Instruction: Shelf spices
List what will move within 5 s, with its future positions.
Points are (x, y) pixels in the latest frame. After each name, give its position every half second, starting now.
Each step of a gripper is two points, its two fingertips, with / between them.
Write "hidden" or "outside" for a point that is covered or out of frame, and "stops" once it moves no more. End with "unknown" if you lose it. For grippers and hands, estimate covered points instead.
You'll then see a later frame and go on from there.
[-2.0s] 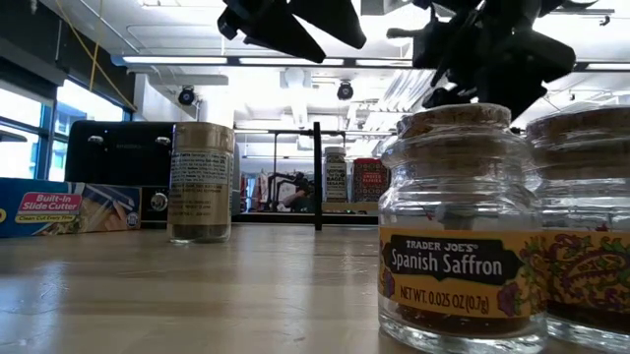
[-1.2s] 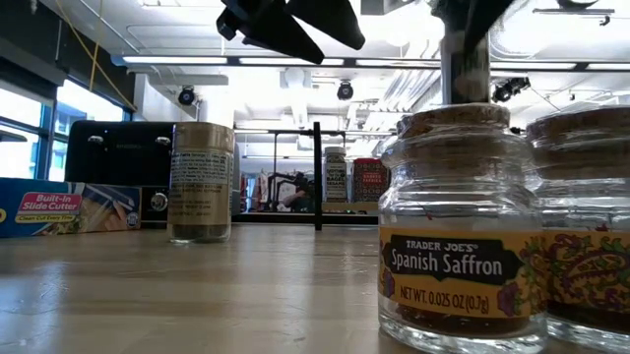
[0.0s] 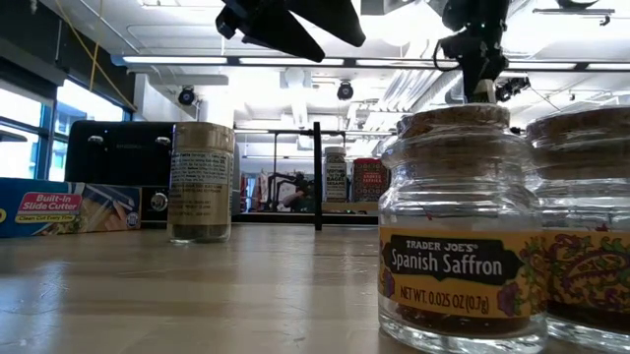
robot's left gripper: (326, 56)/(363, 41) (326, 56)/(363, 41) (329, 53)/(367, 36) (330, 52)/(369, 34) (330, 51)/(369, 34) (331, 51)/(370, 33) stops
robot's right gripper: (467, 95)/(477, 99) (479, 128)/(488, 129) (477, 153)/(485, 153) (473, 161)/(482, 161) (472, 160)/(481, 160) (476, 161)/(483, 160) (473, 160)/(481, 159) (475, 160)/(482, 160) (475, 160)/(482, 160) (482, 161)/(485, 161) (491, 164)/(488, 162)

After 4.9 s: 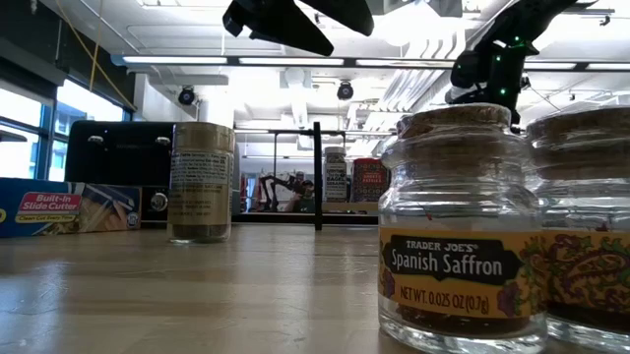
robot's left gripper: (335, 50)/(373, 30) (335, 48)/(374, 29) (339, 52)/(378, 32) (340, 51)/(378, 31) (340, 52)/(378, 32) (346, 44)/(385, 22) (348, 44)/(387, 21) (348, 42)/(387, 18) stops
robot's right gripper: (488, 163)/(486, 161) (493, 168)/(489, 166) (487, 158)/(486, 156) (492, 158)/(489, 157) (488, 157)/(484, 152) (488, 117)/(489, 114) (490, 136)/(491, 136) (495, 149)/(495, 149) (490, 149)/(490, 149) (496, 145)/(496, 145) (494, 145)/(494, 145)

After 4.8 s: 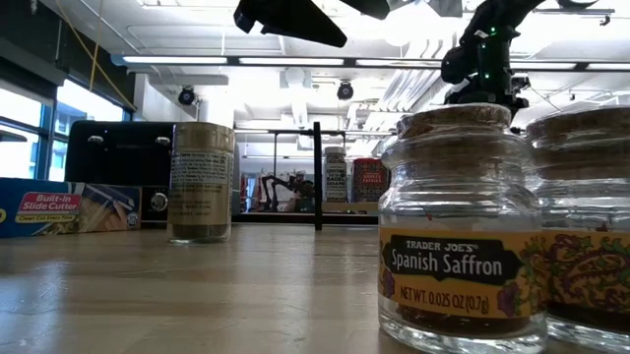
tan-lidded spice jar: (201, 182) (201, 182) (201, 182) (201, 182) (201, 182) (201, 182) (250, 181) (371, 178) (520, 173) (530, 172) (526, 172)
robot's left gripper: (347, 40)/(387, 14) (347, 40)/(387, 15) (347, 40)/(387, 14) (347, 40)/(387, 14) outside (108, 51)/(114, 23) (108, 215)/(116, 219) (270, 178)/(270, 178) (288, 160)/(288, 160) (284, 168)/(284, 168) (279, 175)/(279, 175)
robot's right gripper: (496, 145)/(496, 145) (497, 150)/(497, 150) (488, 154)/(488, 154) (483, 151)/(483, 151) (470, 112)/(470, 112) (412, 33)/(412, 33) outside outside outside outside/(482, 9) (592, 107)/(488, 105)

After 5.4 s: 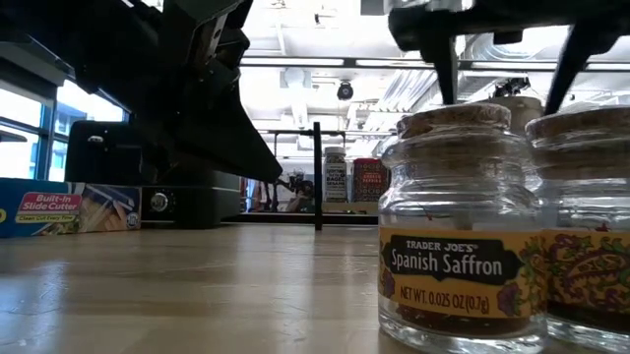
tan-lidded spice jar: (504, 173) hidden hidden (478, 167) (482, 165) (449, 173) (436, 175) (430, 176) (430, 176) (430, 176) (438, 175)
robot's left gripper: (278, 176)/(278, 176) (278, 176)/(278, 176) (278, 176)/(278, 176) (278, 176)/(278, 176) (280, 173)/(280, 173) (281, 172)/(281, 172) (293, 158)/(293, 158) (377, 153)/(377, 153) (381, 151)/(381, 151) (391, 131)/(391, 131) (394, 138)/(394, 138)
robot's right gripper: (545, 129)/(455, 126) (502, 129)/(442, 138) (515, 113)/(458, 137) (525, 109)/(456, 132) (536, 110)/(461, 123) (488, 120)/(424, 118) (507, 99)/(435, 99) (524, 135)/(448, 141) (573, 125)/(487, 135) (488, 108)/(432, 120) (516, 99)/(453, 116)

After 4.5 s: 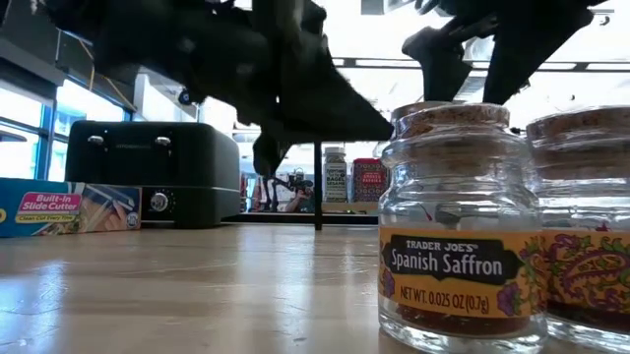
tan-lidded spice jar: (430, 176) (438, 175) (446, 174) (453, 167) (459, 157) (466, 148) (510, 113) (513, 112) hidden hidden hidden
robot's left gripper: (391, 131)/(391, 131) (394, 138)/(394, 138) (361, 122)/(361, 122) (340, 141)/(340, 141) (340, 140)/(340, 140) (338, 142)/(338, 142) (339, 142)/(339, 142) (344, 132)/(344, 132) (342, 123)/(342, 123) (346, 117)/(346, 117) (347, 117)/(347, 117)
robot's right gripper: (488, 108)/(432, 120) (516, 99)/(453, 116) (502, 57)/(423, 74) (480, 108)/(407, 111) (478, 136)/(406, 136) (488, 114)/(434, 118) (511, 84)/(487, 88) (507, 99)/(497, 101) (512, 122)/(505, 122) (513, 154)/(509, 150) (500, 156)/(499, 153)

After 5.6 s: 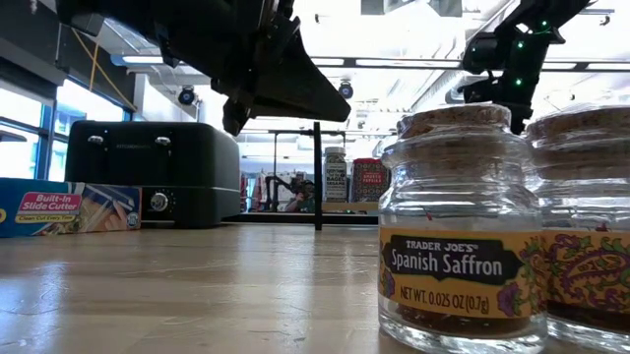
robot's left gripper: (348, 114)/(348, 114) (349, 113)/(349, 113) (359, 86)/(359, 86) (358, 75)/(358, 75) stops
robot's right gripper: (494, 158)/(493, 154) (492, 144)/(491, 137) (491, 88)/(494, 83) (522, 41)/(499, 55) (605, 139)/(551, 148) (622, 180)/(555, 186) (607, 207)/(562, 205) (479, 155)/(468, 155) (402, 160)/(405, 158) (396, 159)/(401, 158) (393, 157)/(401, 157)

